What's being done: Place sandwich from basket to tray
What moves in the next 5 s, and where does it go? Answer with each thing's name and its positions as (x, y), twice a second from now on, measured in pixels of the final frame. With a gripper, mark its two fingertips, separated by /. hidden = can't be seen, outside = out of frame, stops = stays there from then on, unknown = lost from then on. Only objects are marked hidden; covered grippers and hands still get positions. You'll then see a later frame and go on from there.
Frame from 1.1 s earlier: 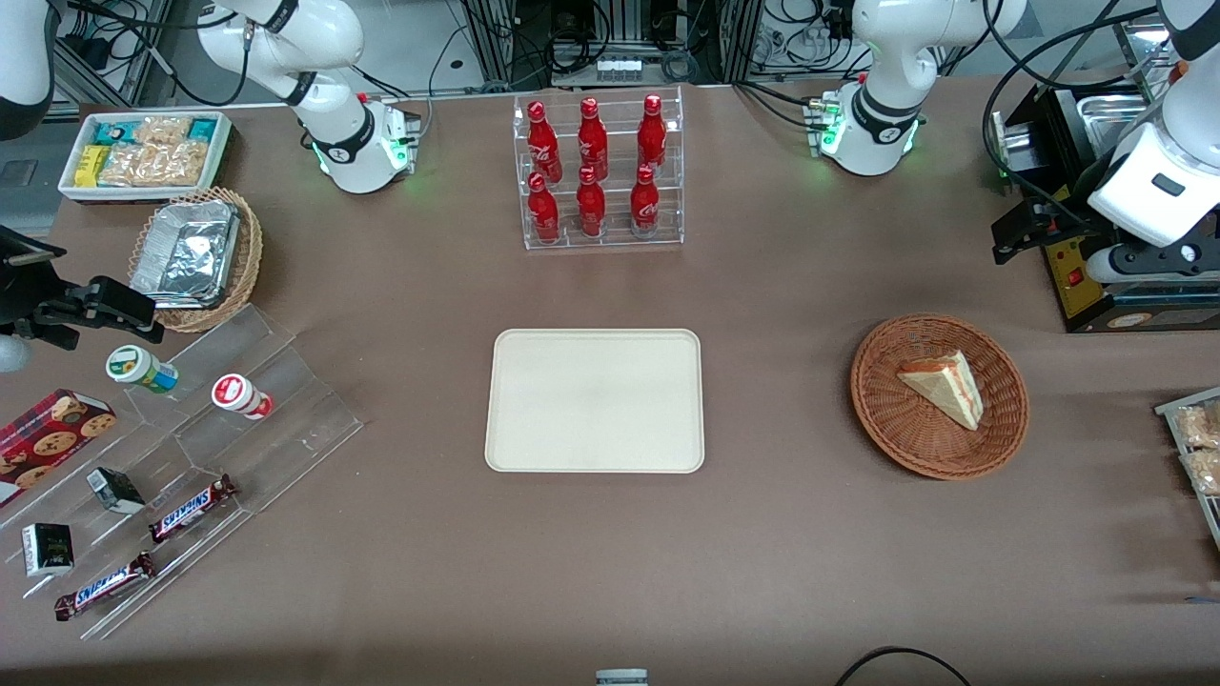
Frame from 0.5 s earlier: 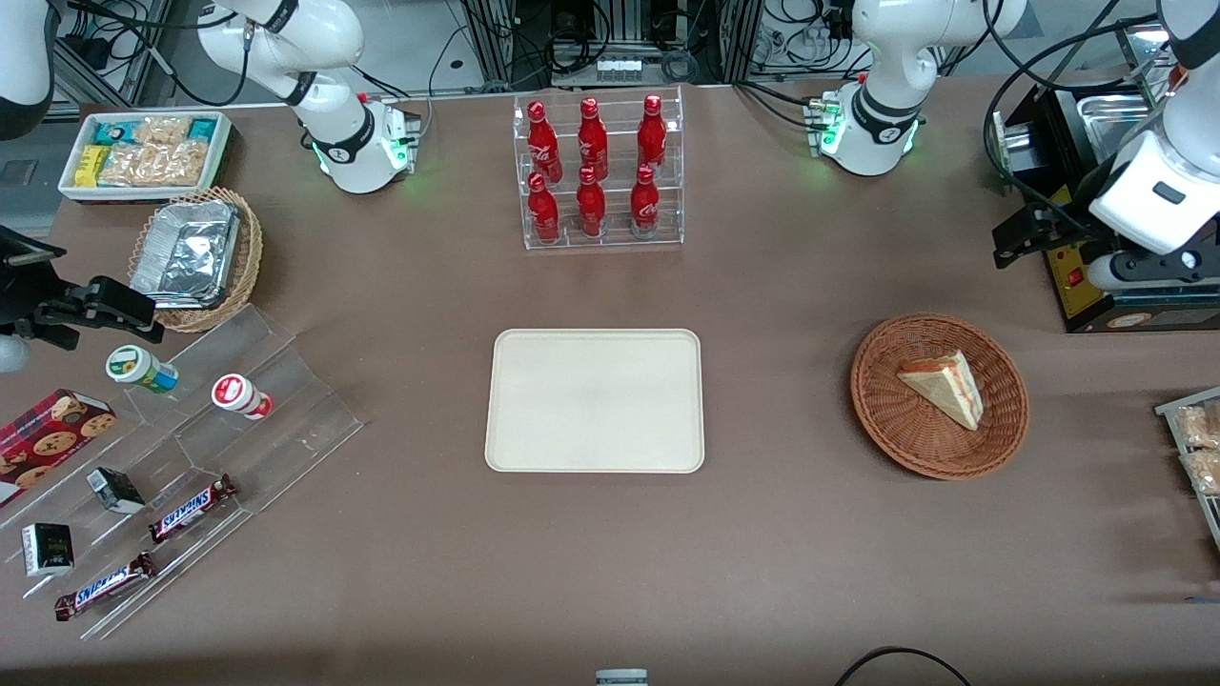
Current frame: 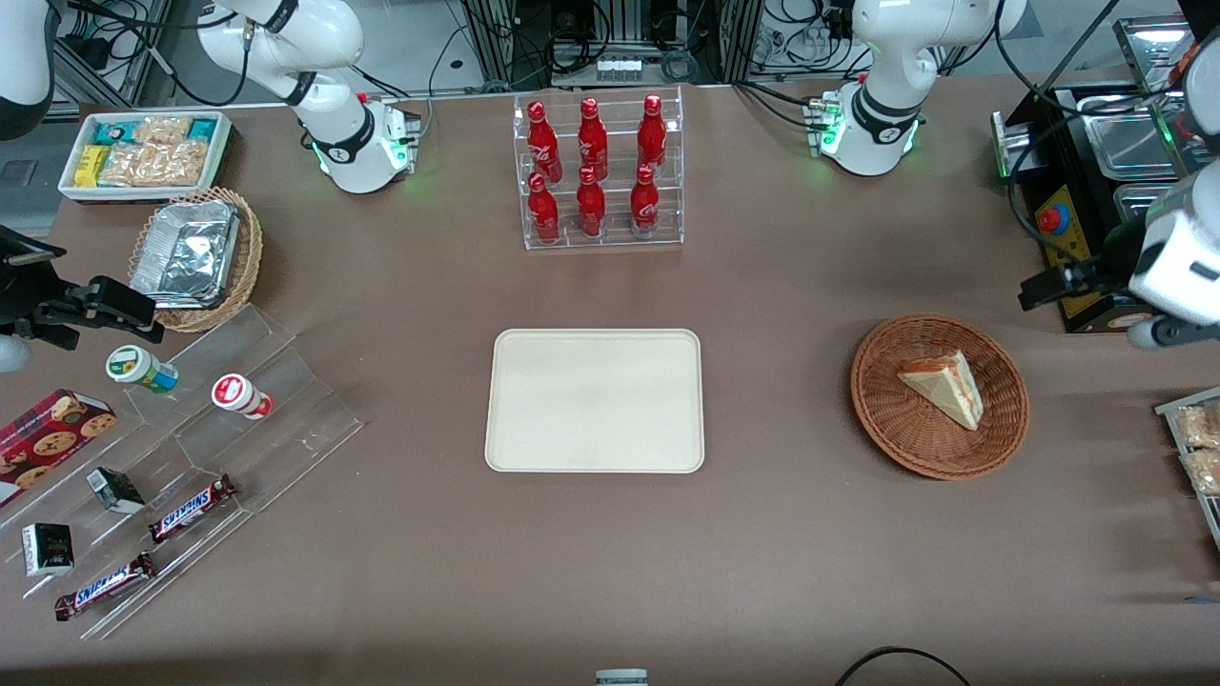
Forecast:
triangular sandwich: (945, 387) (945, 387) (945, 387) (945, 387) (942, 392) (933, 405) (873, 415) (734, 414) (651, 402) stops
gripper: (1024, 302)/(1095, 287) (986, 361)/(1039, 332) (958, 392)/(993, 354) (941, 397)/(970, 358) (932, 395)/(952, 366) (945, 394)/(963, 373) (862, 409)/(885, 394) (715, 399)/(740, 392) (636, 382)/(659, 382) (652, 389)/(674, 389) (648, 388)/(678, 388)

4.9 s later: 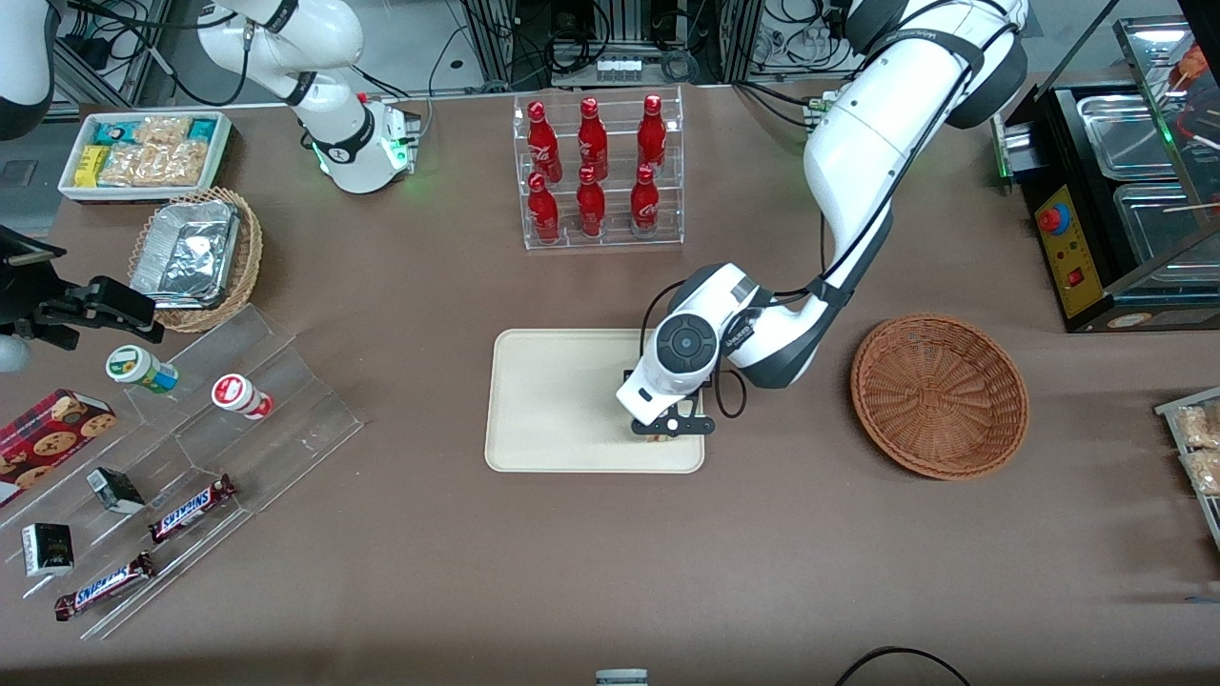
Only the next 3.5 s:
gripper: (649, 388)/(676, 388) (650, 401)/(702, 398) (787, 410)/(849, 392) (873, 388)/(936, 362) (944, 345)/(1013, 327) (992, 291)/(1069, 283) (990, 275)/(1067, 269) (985, 273)/(1062, 268)

